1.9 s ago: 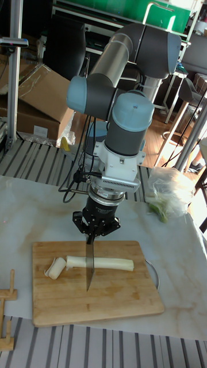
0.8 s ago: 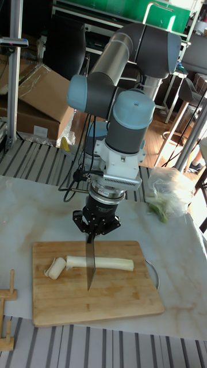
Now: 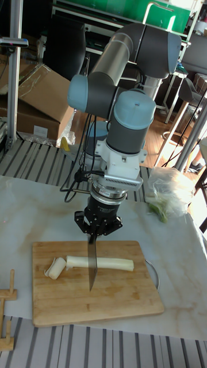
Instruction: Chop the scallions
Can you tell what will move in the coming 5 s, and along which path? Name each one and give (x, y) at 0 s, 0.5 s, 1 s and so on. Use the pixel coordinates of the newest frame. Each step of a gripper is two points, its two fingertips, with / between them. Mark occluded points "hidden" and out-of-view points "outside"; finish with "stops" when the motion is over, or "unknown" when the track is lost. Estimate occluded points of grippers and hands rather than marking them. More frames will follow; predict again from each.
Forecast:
steel cleaver with black handle: (93, 261) (93, 262) (93, 264) (92, 264) (92, 265) (92, 265) (92, 266) (92, 266) (94, 269) (96, 271) (97, 272)
long scallion stalk: (100, 263) (100, 263) (100, 263) (100, 263) (100, 263) (100, 264) (100, 264) (100, 264) (102, 267) (105, 270) (105, 271)
black two-finger gripper: (90, 236)/(96, 237) (90, 237)/(96, 238) (90, 238)/(96, 239) (90, 239)/(96, 240) (90, 239)/(96, 240) (90, 240)/(97, 241) (90, 240)/(96, 241) (88, 241)/(94, 242) (91, 243)/(97, 243) (93, 245)/(100, 245) (94, 245)/(100, 246)

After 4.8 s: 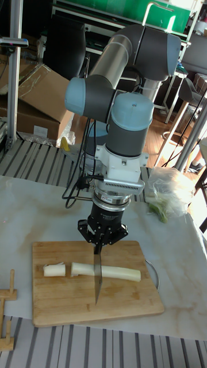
steel cleaver with black handle: (98, 273) (96, 271) (94, 269) (93, 268) (91, 270) (90, 273) (90, 274) (90, 275) stops
long scallion stalk: (106, 272) (104, 269) (102, 266) (100, 264) (100, 265) (100, 267) stops
black two-finger gripper: (95, 246)/(101, 246) (93, 245)/(99, 245) (90, 243)/(96, 244) (88, 242)/(94, 243) (87, 244)/(93, 244) (86, 246)/(92, 246) (86, 247)/(92, 247) (86, 248)/(92, 248) stops

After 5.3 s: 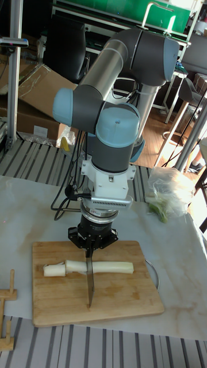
steel cleaver with black handle: (90, 276) (89, 277) (89, 278) (89, 279) (88, 280) (89, 279) (89, 276) (90, 273) (91, 272) (91, 274) (91, 277)
long scallion stalk: (100, 267) (99, 268) (98, 269) (98, 270) (98, 271) (98, 271) (98, 268) (99, 266) (99, 265) (99, 266) (99, 267)
short scallion piece: (54, 270) (53, 271) (52, 271) (52, 271) (52, 271) (51, 271) stops
black two-finger gripper: (86, 249)/(92, 250) (85, 250)/(91, 251) (85, 251)/(91, 252) (84, 252)/(90, 253) (84, 253)/(90, 253) (84, 252)/(90, 252) (85, 249)/(91, 249) (85, 245)/(91, 245) (86, 244)/(92, 244) (86, 246)/(93, 246) (86, 249)/(92, 249)

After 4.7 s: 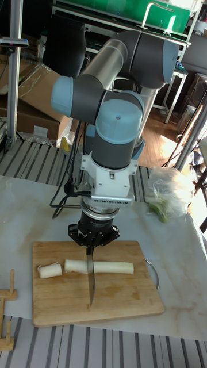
steel cleaver with black handle: (91, 275) (90, 278) (90, 281) (89, 281) (88, 280) (86, 277) (85, 275) (85, 275) (85, 275) (85, 275) (87, 276)
long scallion stalk: (99, 267) (99, 268) (98, 269) (98, 269) (97, 268) (95, 265) (94, 264) (94, 264) (94, 264) (94, 264) (96, 264)
black two-finger gripper: (87, 246)/(93, 247) (86, 250)/(92, 251) (85, 254)/(91, 255) (84, 254)/(90, 254) (83, 253)/(89, 253) (81, 250)/(87, 250) (80, 248)/(86, 248) (80, 248)/(86, 249) (80, 248)/(86, 249) (80, 248)/(86, 248) (82, 249)/(89, 249)

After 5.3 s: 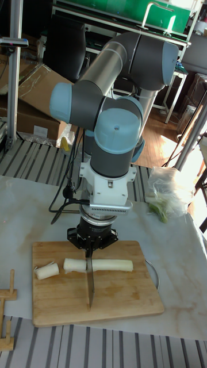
steel cleaver with black handle: (90, 277) (89, 278) (87, 278) (86, 279) (86, 279) (86, 277) (85, 275) (85, 273) stops
long scallion stalk: (98, 265) (97, 265) (95, 265) (94, 264) (94, 264) (94, 263) (94, 261) (93, 260) stops
black two-finger gripper: (85, 249)/(92, 250) (84, 250)/(90, 251) (82, 251)/(88, 252) (81, 252)/(87, 252) (80, 252)/(86, 252) (80, 250)/(86, 250) (80, 248)/(87, 248) stops

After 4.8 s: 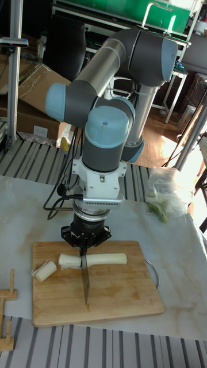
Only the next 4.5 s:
steel cleaver with black handle: (85, 274) (85, 272) (85, 272) (85, 274) (86, 276) (86, 277) (90, 278) (92, 279) (94, 282) (94, 282)
long scallion stalk: (93, 260) (93, 258) (93, 257) (93, 259) (92, 260) (92, 262) (95, 263) (96, 264) (97, 265) (96, 266)
black two-finger gripper: (80, 247)/(86, 248) (80, 246)/(87, 246) (81, 246)/(87, 246) (81, 248)/(87, 248) (81, 250)/(87, 250) (81, 251)/(87, 252) (84, 251)/(90, 252) (85, 253)/(91, 253) (85, 256)/(91, 255) (84, 256)/(91, 256)

